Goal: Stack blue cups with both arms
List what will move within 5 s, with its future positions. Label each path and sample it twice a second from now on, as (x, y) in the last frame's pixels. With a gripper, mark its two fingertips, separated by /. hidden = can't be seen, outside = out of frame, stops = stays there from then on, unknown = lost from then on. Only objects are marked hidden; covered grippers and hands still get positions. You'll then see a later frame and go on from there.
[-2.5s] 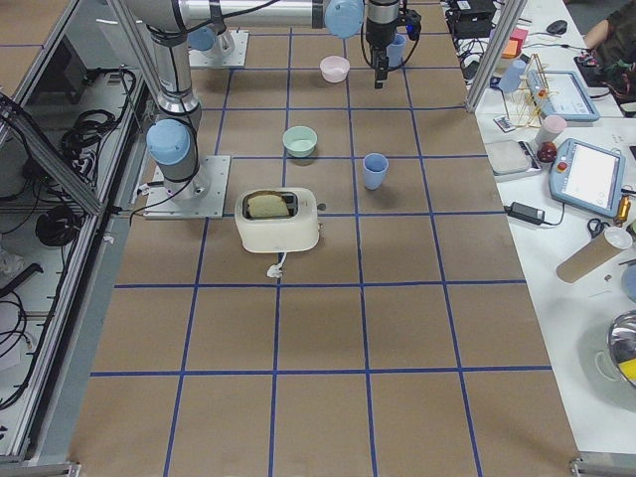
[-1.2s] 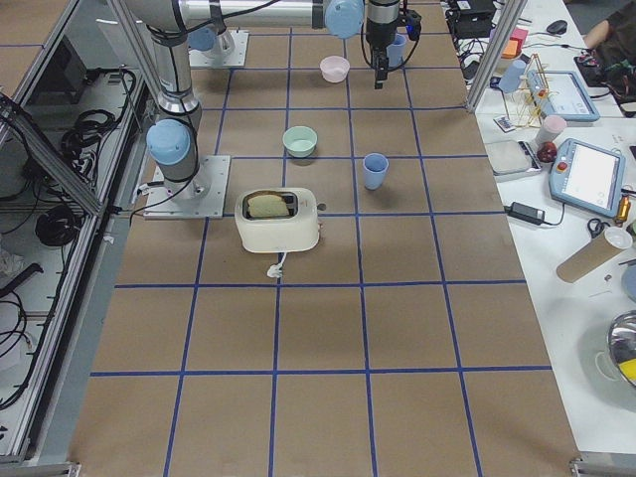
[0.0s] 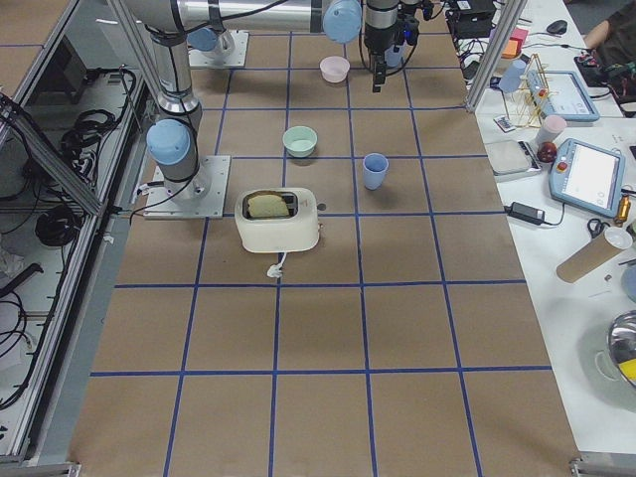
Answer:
blue cup: (395, 50) (395, 50) (392, 49) (381, 59) (362, 82) (354, 95) stops
left gripper: (399, 44)/(404, 44) (399, 44)/(404, 44) (397, 42)/(401, 42) (386, 53)/(390, 52) (367, 77)/(371, 75) (360, 89)/(363, 87) (360, 90)/(363, 88) outside outside outside outside
right gripper: (377, 92)/(378, 84) (377, 92)/(378, 84) (377, 93)/(378, 85) (377, 94)/(378, 86) (377, 94)/(378, 86) (377, 94)/(378, 86) (380, 106)/(381, 98) (386, 130)/(387, 121) (392, 154)/(393, 145) (386, 160)/(386, 152) (380, 165)/(380, 160)

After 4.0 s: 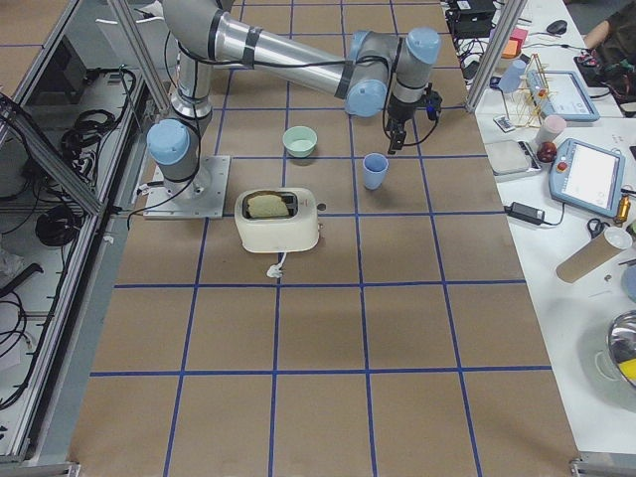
blue cup: (375, 171) (374, 169) (374, 168) (374, 166) (372, 122) (367, 84) (356, 66) (356, 70) (355, 77) (355, 84) (355, 86)
right gripper: (392, 154)/(393, 145) (386, 160)/(386, 152) (380, 165)/(380, 160) (374, 171)/(374, 167) (370, 127)/(371, 123) (363, 88)/(364, 84) (351, 68)/(352, 64) (352, 72)/(353, 68) (355, 77)/(356, 72) (358, 82)/(359, 76) (362, 83)/(362, 74)

